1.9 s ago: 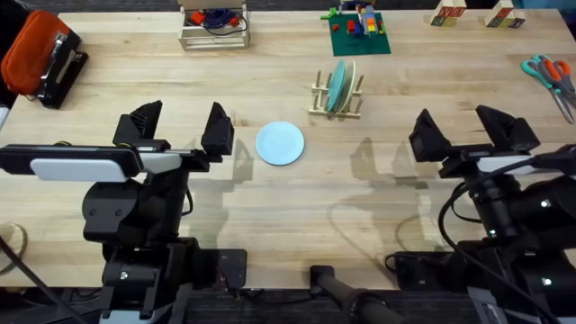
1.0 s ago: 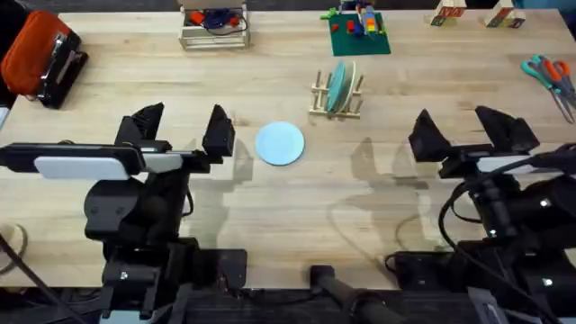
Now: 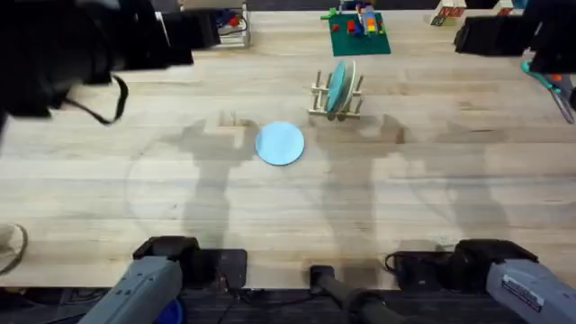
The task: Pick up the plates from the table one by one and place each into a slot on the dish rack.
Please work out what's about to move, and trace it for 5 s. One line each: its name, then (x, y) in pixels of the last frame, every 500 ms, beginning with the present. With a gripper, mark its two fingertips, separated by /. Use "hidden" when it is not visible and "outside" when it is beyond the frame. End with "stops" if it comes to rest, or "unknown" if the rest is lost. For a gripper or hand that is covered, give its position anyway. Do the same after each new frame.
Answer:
robot's left gripper: (140, 31)/(200, 25) (176, 55)/(228, 48) (198, 72)/(245, 63) (221, 70)/(231, 68) (226, 71)/(226, 71) (258, 68)/(258, 68) (288, 67)/(288, 67) (290, 66)/(290, 66) (289, 72)/(289, 72) (289, 90)/(289, 90) (289, 100)/(289, 100)
robot's right gripper: (463, 38)/(523, 40) (451, 45)/(505, 48) stops

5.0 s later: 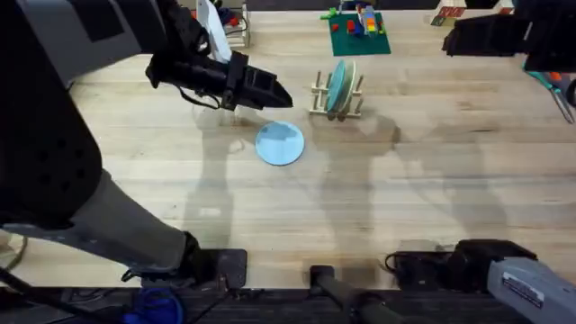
robot's left gripper: (289, 100)/(289, 100) (289, 109)/(290, 109) (290, 126)/(290, 126) (290, 139)/(290, 139) (290, 139)/(290, 139) (290, 139)/(290, 139) (290, 138)/(290, 138) (288, 124)/(288, 124) (283, 110)/(283, 110) (274, 92)/(274, 92) (273, 93)/(273, 92)

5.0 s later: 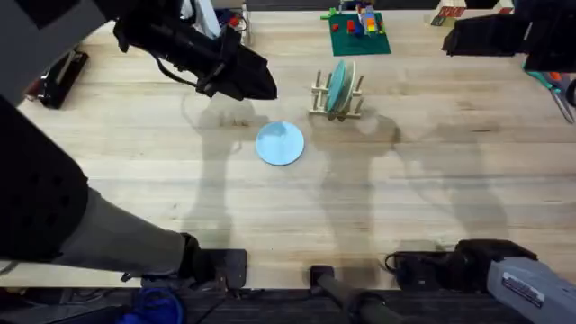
robot's left gripper: (273, 93)/(273, 92) (273, 93)/(273, 93) (262, 94)/(263, 94) (263, 92)/(264, 92) (261, 92)/(261, 92) (250, 91)/(250, 91) (252, 98)/(253, 97) (254, 104)/(254, 104) (256, 109)/(256, 109) (261, 129)/(261, 129) (262, 139)/(262, 139)

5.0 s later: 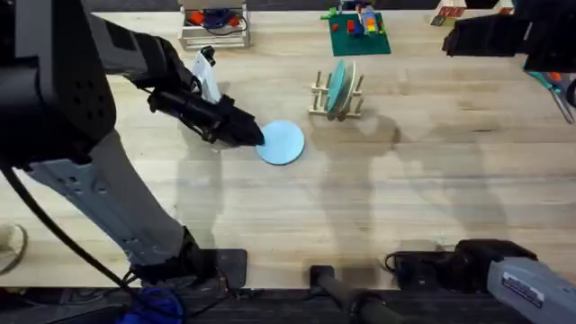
robot's right gripper: (451, 45)/(505, 47) (451, 45)/(505, 47) (451, 45)/(505, 47) (437, 47)/(489, 54) (411, 80)/(451, 100) (383, 112)/(417, 136) (331, 133)/(360, 152) (286, 142)/(317, 157) (276, 134)/(304, 148) (272, 127)/(296, 142) (285, 136)/(285, 136)

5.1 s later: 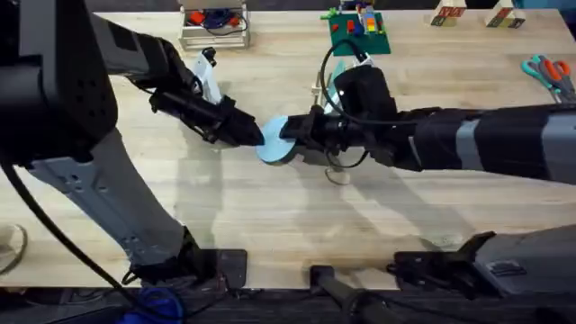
light blue plate: (276, 139) (277, 138) (276, 137) (280, 127) (309, 97) (337, 67) (366, 46) (395, 40) (410, 37) (403, 40) (397, 43)
robot's left gripper: (261, 140)/(262, 140) (261, 140)/(262, 140) (260, 139)/(260, 139) (242, 90)/(242, 90) (207, 64)/(207, 64) (186, 39)/(186, 39) (163, 43)/(211, 29) stops
robot's right gripper: (285, 136)/(285, 136) (285, 135)/(285, 135) (285, 132)/(285, 132) (284, 129)/(284, 129) (295, 119)/(295, 119) (338, 84)/(338, 84) (386, 37)/(386, 37) (413, 38)/(413, 38) (422, 35)/(422, 35) (425, 28)/(425, 28) (409, 33)/(409, 33)

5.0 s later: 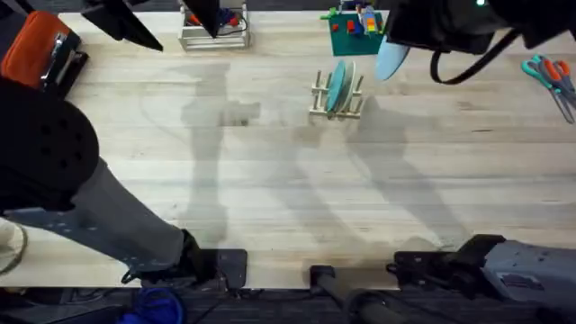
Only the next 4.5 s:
light blue plate: (397, 43) (393, 47) (381, 67) (374, 65) (371, 67) (367, 68) (363, 71) (358, 83) stops
robot's right gripper: (409, 33)/(409, 33) (406, 38)/(406, 38) (390, 57)/(391, 57) (385, 55)/(385, 55) (381, 58)/(381, 58) (374, 59)/(375, 59) (372, 59)/(373, 59) (366, 72)/(366, 72) (359, 73)/(372, 73) (359, 73)/(374, 73)

